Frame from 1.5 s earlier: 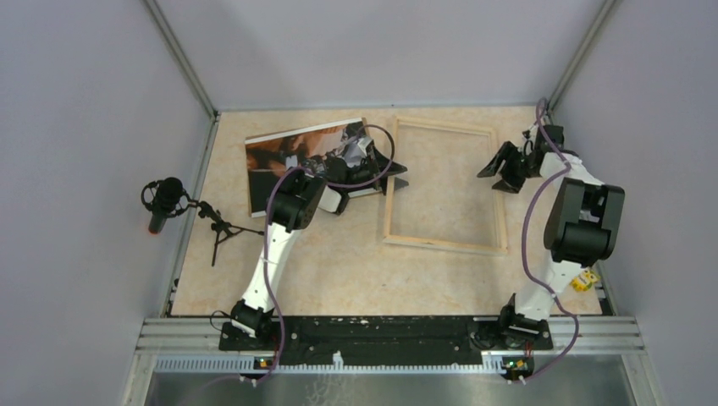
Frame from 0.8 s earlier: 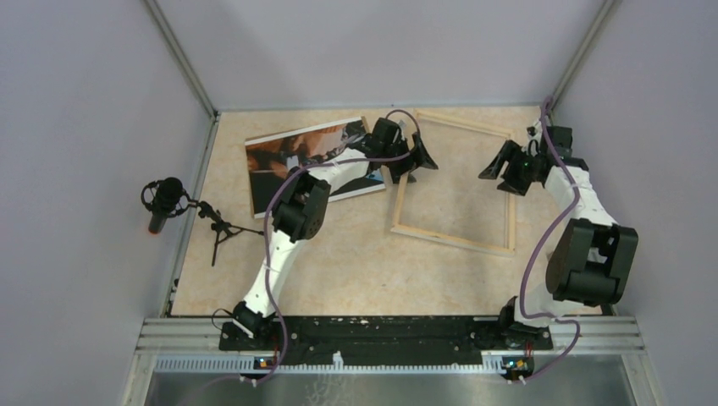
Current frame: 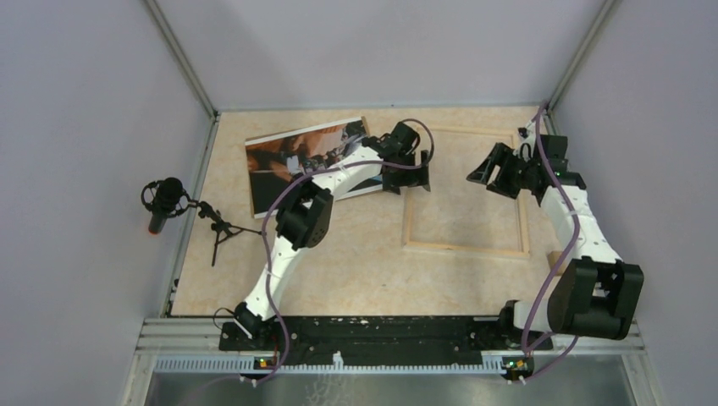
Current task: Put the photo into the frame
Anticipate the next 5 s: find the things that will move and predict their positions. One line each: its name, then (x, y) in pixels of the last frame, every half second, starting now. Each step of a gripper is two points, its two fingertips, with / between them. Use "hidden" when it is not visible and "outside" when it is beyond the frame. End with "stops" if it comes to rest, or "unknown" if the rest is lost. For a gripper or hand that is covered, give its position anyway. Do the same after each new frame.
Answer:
robot's left gripper: (401, 192)/(428, 189) (334, 181)/(363, 178) (308, 192)/(334, 180) (308, 192)/(332, 179) (308, 192)/(332, 178) (309, 191)/(332, 178) (311, 191)/(333, 176) (319, 192)/(340, 177) (326, 195)/(348, 180) stops
robot's right gripper: (468, 178)/(486, 187) (410, 167)/(425, 175) (376, 179)/(385, 185) (377, 181)/(387, 185) (375, 180)/(386, 183) (376, 181)/(385, 183) (377, 183)/(384, 184) (377, 187)/(385, 187) (373, 186)/(383, 187) (377, 188)/(385, 191) (376, 189)/(381, 192)

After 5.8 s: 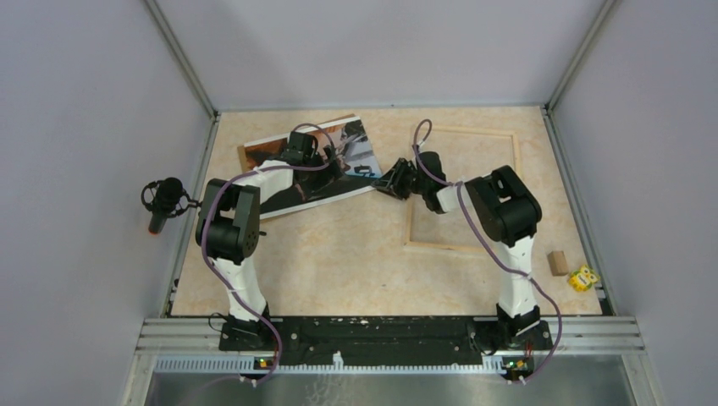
photo print with white back: (311, 166) (311, 166) (311, 166) (323, 165) (386, 161) (472, 162) (482, 166) (451, 135) (445, 108) (450, 123) (441, 187)
robot's left gripper: (326, 195)/(348, 180) (326, 195)/(348, 180) (326, 194)/(348, 180) (316, 186)/(342, 176) (323, 155)/(351, 152) (321, 151)/(351, 151) (316, 152)/(347, 151) (317, 155)/(348, 154) (312, 155)/(344, 153) (311, 155)/(343, 152) (302, 151)/(334, 147)
robot's right gripper: (372, 184)/(376, 188) (373, 182)/(377, 186) (367, 174)/(371, 177) (371, 173)/(371, 173) (417, 137)/(417, 137) (571, 127)/(572, 127) (475, 135)/(476, 134) (457, 79)/(457, 78) (443, 45)/(443, 45) (433, 107)/(433, 107) (404, 234)/(413, 199)

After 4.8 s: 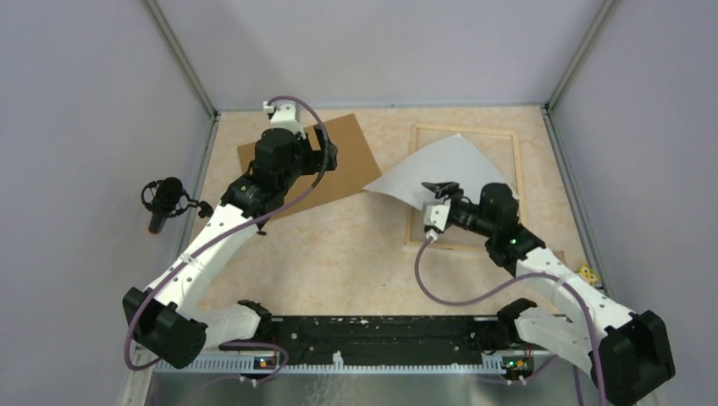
photo print with white back: (441, 183) (442, 196) (442, 196) (442, 195) (442, 193) (445, 187) (453, 185) (460, 188) (458, 189) (444, 179) (442, 180)
robot's left gripper: (303, 152)/(336, 148) (303, 151)/(335, 148) (305, 152)/(337, 149) (310, 154)/(341, 152) (311, 155)/(343, 153) (312, 155)/(344, 153) (315, 157)/(346, 155) (317, 159)/(348, 157) stops
robot's right gripper: (416, 204)/(421, 183) (399, 230)/(428, 219) (418, 252)/(435, 271) (415, 243)/(423, 257) (423, 238)/(426, 243) (439, 232)/(439, 232) (465, 219)/(466, 219) (489, 225)/(489, 225) (497, 230)/(497, 230) (463, 209)/(463, 209) (482, 199)/(482, 199)

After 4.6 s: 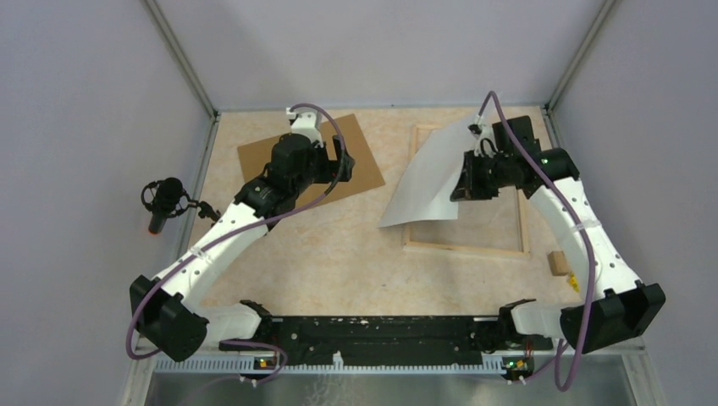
photo print with white back: (440, 175) (443, 182) (463, 194) (475, 190) (464, 186) stops
robot's left gripper: (321, 161)/(353, 161) (319, 159)/(351, 159) (322, 160)/(353, 160) (323, 160)/(354, 161) (325, 161)/(356, 162) (326, 163)/(357, 163) (325, 163)/(356, 164) (318, 168)/(348, 167) (299, 188)/(324, 178) (309, 194)/(329, 178) (319, 194)/(337, 177)
robot's right gripper: (452, 198)/(452, 198) (489, 214)/(489, 214) (522, 213)/(522, 213) (521, 217)/(521, 217) (509, 215)/(509, 216) (503, 209)/(503, 209) (505, 206)/(537, 215) (411, 172)/(440, 176) (372, 156)/(393, 162) (366, 168)/(382, 172) (373, 174)/(381, 179)

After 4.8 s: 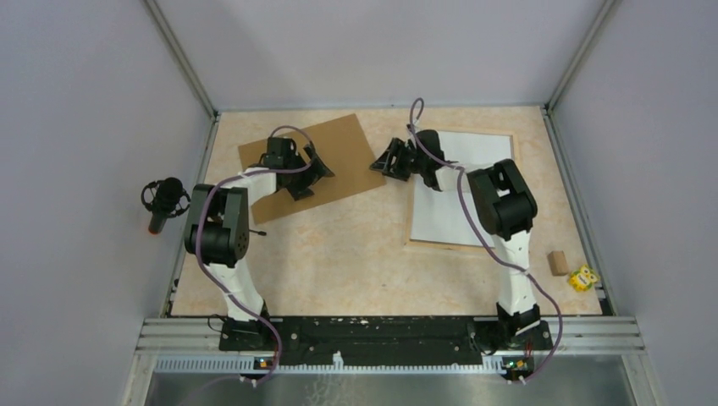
brown backing board: (309, 166) (318, 170) (325, 173) (325, 173) (325, 173) (325, 173) (325, 173) (327, 172) stops
robot's left gripper: (315, 193)/(334, 176) (336, 199)/(355, 183) (325, 201)/(348, 188) (310, 202)/(331, 186) (322, 201)/(341, 183) (314, 198)/(338, 185) (263, 171)/(291, 162) (251, 190)/(277, 178) (260, 192)/(283, 178) (266, 190)/(288, 175) (267, 187)/(288, 171)
robot's right gripper: (369, 168)/(379, 173) (379, 178)/(385, 184) (380, 176)/(397, 182) (377, 189)/(398, 191) (377, 181)/(395, 185) (376, 174)/(394, 179) (367, 193)/(386, 198) (369, 181)/(395, 186) (376, 176)/(403, 179) (372, 174)/(398, 177) (374, 174)/(397, 179)

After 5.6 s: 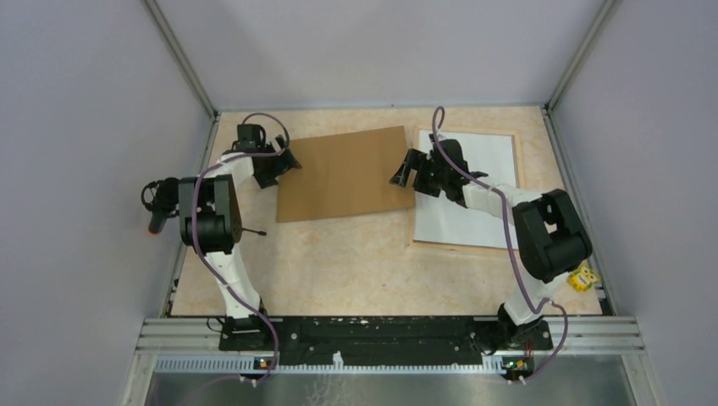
brown backing board: (343, 174) (357, 180) (362, 182) (362, 182) (362, 182) (363, 180) (363, 175) (381, 156) (421, 133) (464, 162) (469, 167)
robot's left gripper: (282, 182)/(302, 168) (294, 183)/(315, 170) (289, 170)/(313, 157) (292, 162)/(315, 149) (294, 161)/(317, 148) (295, 162)/(317, 149) (292, 161)/(315, 148) (254, 134)/(283, 124) (256, 109)/(287, 101) (298, 133)/(326, 130) (310, 138)/(337, 138)
robot's right gripper: (390, 181)/(411, 187) (400, 194)/(427, 198) (395, 219)/(418, 193) (388, 243)/(385, 216) (381, 222)/(378, 205) (384, 209)/(384, 203) (385, 198)/(385, 197) (387, 175)/(388, 174) (413, 145)/(414, 144) (485, 149)/(486, 149) (491, 150)/(492, 150)

